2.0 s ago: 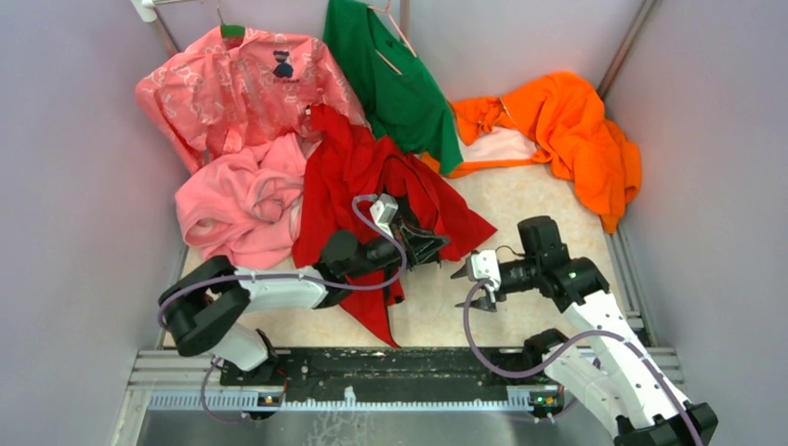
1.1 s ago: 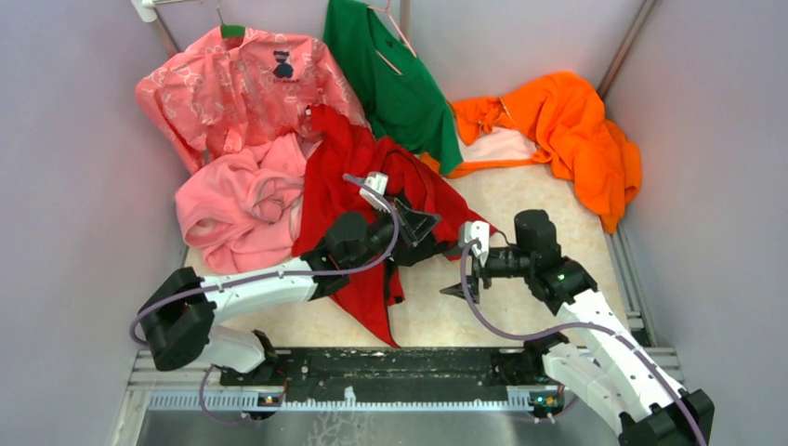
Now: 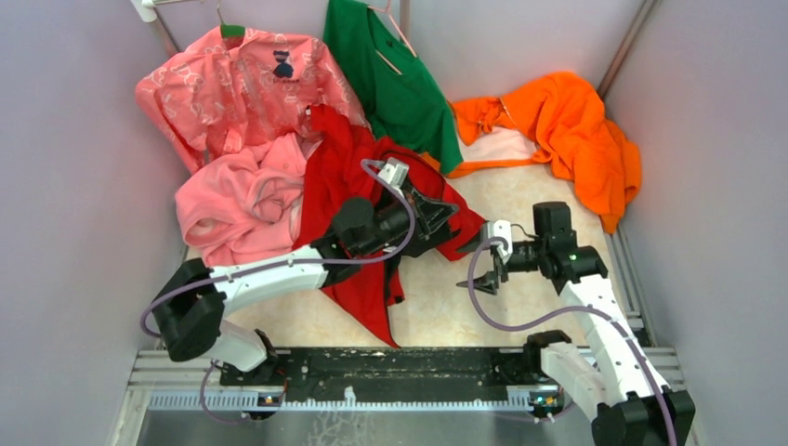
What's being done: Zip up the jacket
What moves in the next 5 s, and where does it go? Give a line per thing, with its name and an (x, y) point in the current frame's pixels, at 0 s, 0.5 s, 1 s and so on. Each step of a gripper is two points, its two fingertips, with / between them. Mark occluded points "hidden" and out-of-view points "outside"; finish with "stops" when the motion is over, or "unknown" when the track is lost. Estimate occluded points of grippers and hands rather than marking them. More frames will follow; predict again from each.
robot's left gripper: (457, 206)/(457, 206) (458, 193)/(458, 193) (455, 195)/(455, 195) (455, 194)/(455, 194) (455, 197)/(455, 197) (458, 199)/(458, 199) (458, 214)/(458, 214) (452, 226)/(452, 226) (456, 237)/(456, 237) (460, 242)/(460, 242) (463, 241)/(463, 241)
robot's right gripper: (456, 281)/(455, 252) (454, 256)/(458, 235) (452, 239)/(456, 224) (455, 229)/(455, 228) (460, 228)/(460, 228) (459, 229)/(460, 228) (463, 240)/(463, 240) (456, 252)/(456, 252) (455, 260)/(455, 260) stops

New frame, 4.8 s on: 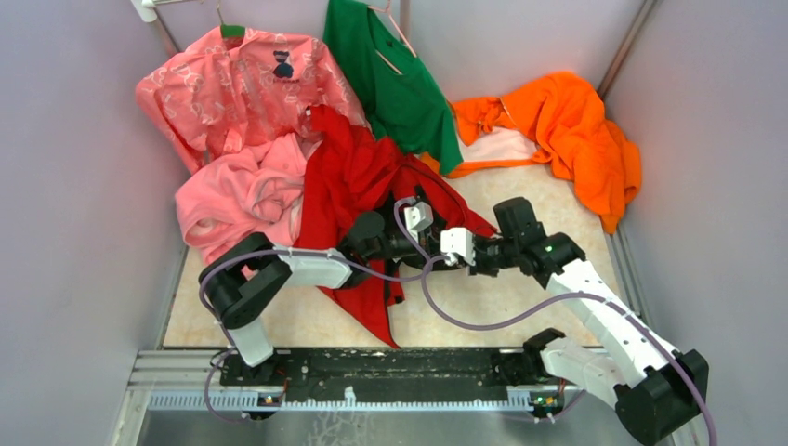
robot's left gripper: (463, 243)/(463, 243) (464, 239)/(464, 239) (467, 235)/(467, 235) (467, 236)/(467, 236) (460, 241)/(460, 241) (458, 232)/(458, 232) (451, 229)/(451, 229) (447, 228)/(447, 228) (456, 234)/(456, 234) (462, 230)/(462, 230) (466, 231)/(466, 231)
robot's right gripper: (458, 264)/(458, 264) (463, 258)/(463, 258) (465, 252)/(465, 252) (462, 257)/(462, 257) (453, 264)/(453, 264) (454, 278)/(453, 268) (467, 285)/(469, 261) (464, 262)/(473, 232) (460, 256)/(471, 232) (460, 251)/(473, 232) (459, 247)/(463, 240)

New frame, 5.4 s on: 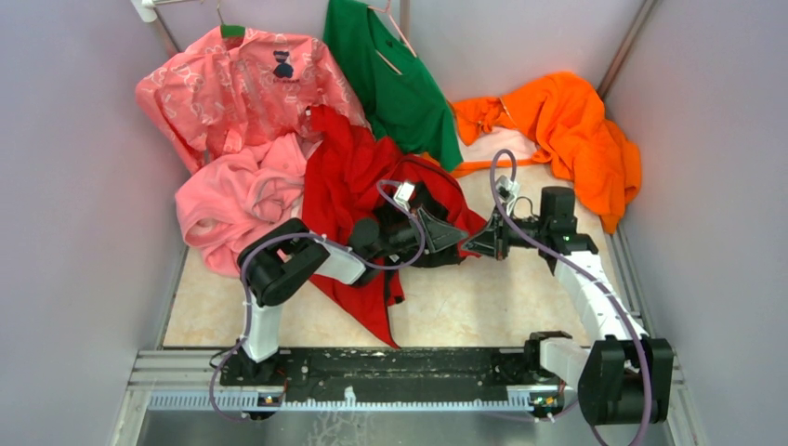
red jacket with black lining: (378, 218) (381, 219) (385, 220) (390, 222) (396, 229) stops
robot's left gripper: (467, 231)/(467, 232) (438, 224)/(441, 230) (407, 213)/(416, 230) (395, 219)/(404, 231) (420, 224)/(425, 228) (432, 231)/(437, 234) (457, 237)/(463, 243) (451, 241)/(456, 249) stops
robot's right gripper: (461, 245)/(461, 245) (467, 247)/(467, 247) (480, 243)/(480, 243) (515, 233)/(515, 233) (511, 235)/(511, 235) (485, 253)/(485, 253) (504, 250)/(506, 249) (508, 256)/(519, 250) (513, 260)/(528, 253) (515, 258)/(536, 250) (515, 258)/(536, 250)

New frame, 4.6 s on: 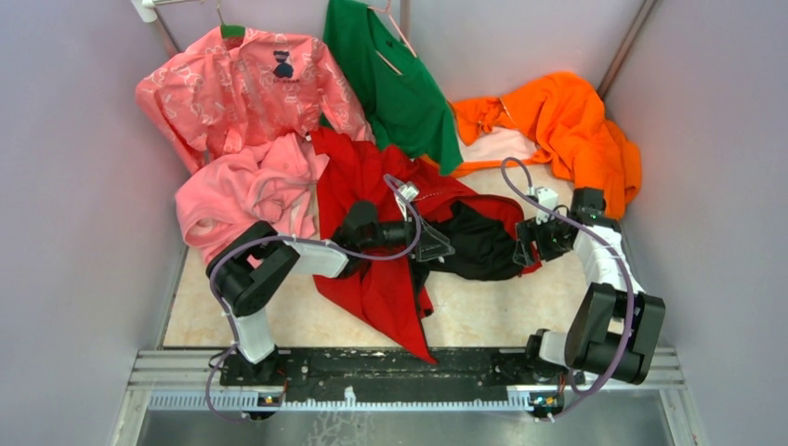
robot's left gripper: (450, 241)/(454, 250) (448, 241)/(453, 249) (448, 241)/(452, 250) (441, 238)/(445, 248) (406, 241)/(416, 253) (387, 239)/(400, 247) (375, 233)/(392, 238) (371, 236)/(388, 241) (389, 258)/(398, 264) (393, 298)/(400, 300) (405, 320)/(418, 317)
robot's right gripper: (515, 258)/(536, 250) (515, 258)/(536, 250) (516, 258)/(538, 250) (522, 252)/(545, 242) (505, 244)/(526, 224) (444, 306)/(442, 282) (419, 323)/(420, 310) (414, 331)/(415, 329) (410, 283)/(410, 283) (404, 275)/(404, 275) (404, 279)/(404, 279)

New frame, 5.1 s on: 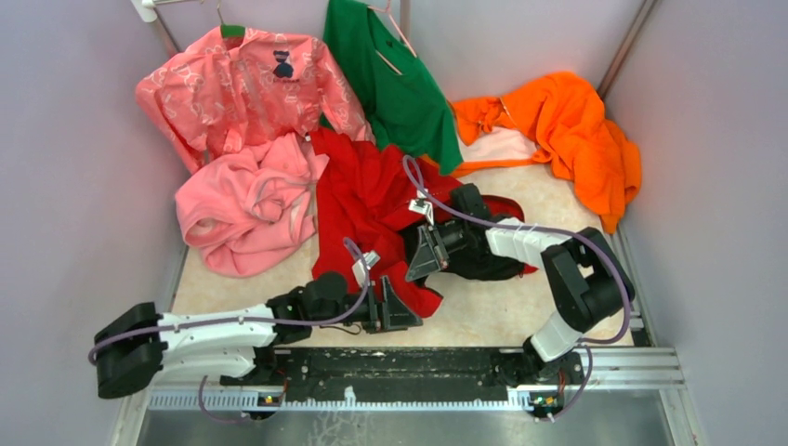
robot's left gripper: (408, 325)/(422, 321) (411, 314)/(422, 309) (406, 312)/(413, 308) (404, 310)/(411, 306) (402, 311)/(409, 307) (401, 311)/(410, 308) (407, 319)/(417, 321) (419, 319)/(429, 320) stops
robot's right gripper: (404, 279)/(404, 279) (406, 283)/(406, 283) (415, 296)/(414, 289) (424, 307)/(423, 298) (425, 310)/(425, 301) (423, 309)/(423, 309) (412, 300)/(412, 300) stops

